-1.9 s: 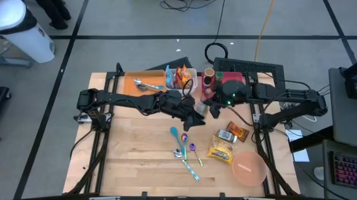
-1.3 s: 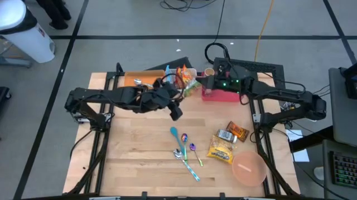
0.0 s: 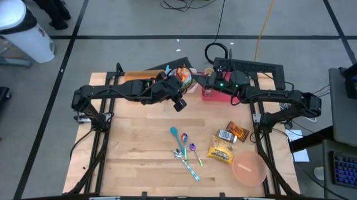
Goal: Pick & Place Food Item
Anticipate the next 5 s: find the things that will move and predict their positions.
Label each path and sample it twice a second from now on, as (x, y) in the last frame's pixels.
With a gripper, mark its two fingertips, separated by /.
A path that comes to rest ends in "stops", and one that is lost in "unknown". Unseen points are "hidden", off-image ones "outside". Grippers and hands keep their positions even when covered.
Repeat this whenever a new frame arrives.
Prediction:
green snack packet: (188, 83) (189, 82) (191, 82) (191, 96) (191, 104) (190, 101) stops
robot's left gripper: (181, 85)/(184, 90) (182, 85)/(184, 86) (185, 88)/(185, 88) (185, 97)/(185, 97) (186, 101)/(186, 101) (185, 98)/(185, 98) (185, 97)/(185, 97) (185, 97)/(185, 98) (185, 95)/(186, 97) (191, 88)/(193, 94) (189, 90)/(191, 97)
robot's right gripper: (191, 75)/(191, 75) (191, 76)/(191, 76) (192, 74)/(192, 74) (200, 73)/(196, 71) (194, 92)/(191, 86) (194, 98)/(192, 91) (194, 97)/(192, 91) (193, 93)/(193, 92) stops

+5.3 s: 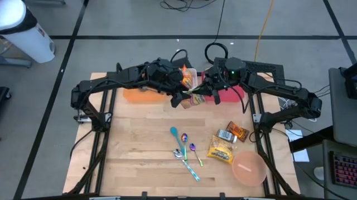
green snack packet: (192, 99) (192, 99) (192, 103) (193, 91) (193, 78) (191, 61) (193, 67) (194, 70) (194, 73) (193, 76) (193, 78)
robot's left gripper: (188, 90)/(191, 97) (189, 92)/(191, 97) (191, 95)/(191, 96) (192, 97)/(192, 97) (189, 77)/(189, 77) (187, 61)/(187, 61) (197, 67)/(197, 67) (199, 65)/(199, 65) (193, 67)/(193, 67) (190, 69)/(190, 69) (191, 72)/(191, 72)
robot's right gripper: (192, 92)/(192, 92) (192, 92)/(192, 92) (191, 94)/(191, 94) (193, 86)/(192, 83) (201, 60)/(199, 57) (202, 59)/(202, 57) (227, 67)/(229, 63) (228, 76)/(231, 72) stops

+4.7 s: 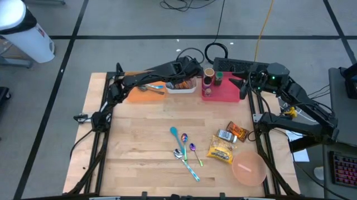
robot's left gripper: (190, 70)/(190, 70) (190, 73)/(190, 73) (190, 73)/(190, 73) (192, 76)/(192, 76) (191, 75)/(192, 75) (194, 74)/(200, 73) (186, 67)/(194, 67) (183, 59)/(189, 60) (170, 74)/(173, 81) (172, 103)/(172, 110) (169, 124)/(168, 130)
robot's right gripper: (229, 78)/(232, 74) (229, 78)/(231, 74) (227, 78)/(230, 74) (226, 79)/(229, 74) (226, 79)/(229, 74) (226, 79)/(229, 75) (225, 80)/(228, 76) (225, 79)/(228, 75) (225, 77)/(227, 74) (213, 90)/(212, 89) (206, 105)/(205, 102)

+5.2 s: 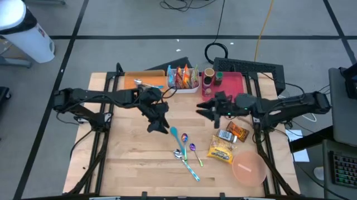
orange-brown snack packet: (238, 131) (238, 131) (238, 131) (238, 131) (238, 131) (238, 131) (235, 128) (232, 124) (230, 122) stops
robot's right gripper: (196, 111)/(197, 106) (200, 115)/(200, 108) (231, 118)/(232, 112) (241, 134)/(242, 128) (243, 142)/(246, 137) (242, 141)/(245, 137) (237, 132)/(240, 128) (232, 125)/(235, 121) (233, 123)/(235, 119) (239, 127)/(241, 122) (239, 128)/(243, 126)

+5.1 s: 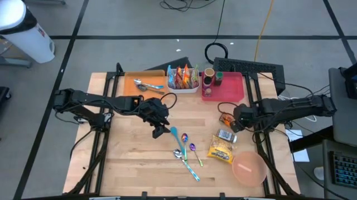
robot's left gripper: (169, 125)/(170, 132) (169, 124)/(170, 132) (170, 124)/(171, 131) (172, 125)/(173, 132) (172, 126)/(172, 133) (172, 125)/(172, 133) (172, 124)/(173, 131) (174, 118)/(176, 124) stops
robot's right gripper: (238, 128)/(243, 126) (232, 127)/(236, 127) (223, 130)/(227, 131) (214, 125)/(217, 126) (227, 127)/(230, 128) (217, 122)/(220, 120) (222, 125)/(226, 118) (228, 124)/(231, 115) (222, 126)/(225, 117) (222, 126)/(225, 120) (221, 123)/(223, 120)

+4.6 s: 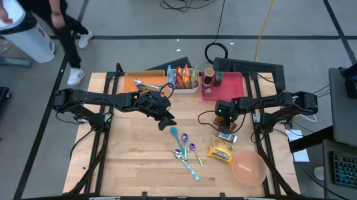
orange-brown snack packet: (225, 123) (224, 122) (222, 121) (210, 114) (202, 113) (201, 114) (201, 114) (201, 115) (201, 114) (196, 97) (194, 87)
robot's left gripper: (174, 118)/(177, 124) (176, 117)/(178, 123) (176, 118)/(178, 124) (178, 110)/(180, 116) (188, 105)/(189, 111) (196, 105)/(197, 111) (194, 108)/(195, 111) (195, 110)/(195, 110) (195, 111)/(195, 111) (188, 98)/(188, 98) (184, 86)/(184, 86)
robot's right gripper: (222, 126)/(225, 121) (221, 123)/(223, 120) (220, 121)/(220, 120) (210, 114)/(210, 113) (202, 112)/(202, 111) (200, 114)/(200, 112) (200, 113)/(200, 112) (200, 113)/(200, 112) (199, 115)/(200, 110) (205, 101)/(207, 95) (206, 90)/(206, 87)

